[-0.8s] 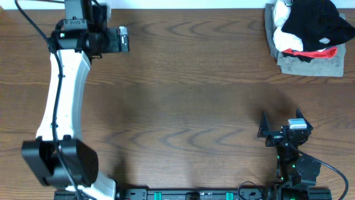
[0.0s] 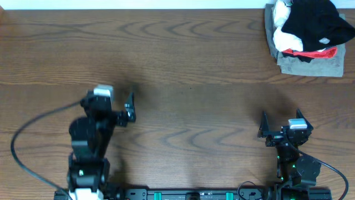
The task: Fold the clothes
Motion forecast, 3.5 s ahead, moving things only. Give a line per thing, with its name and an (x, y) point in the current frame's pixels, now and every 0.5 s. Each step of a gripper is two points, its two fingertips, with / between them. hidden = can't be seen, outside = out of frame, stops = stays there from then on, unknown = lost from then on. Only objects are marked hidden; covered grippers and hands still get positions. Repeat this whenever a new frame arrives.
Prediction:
robot's left gripper: (102, 89)/(131, 92) (102, 106)/(131, 108) (103, 111)/(131, 113) stops

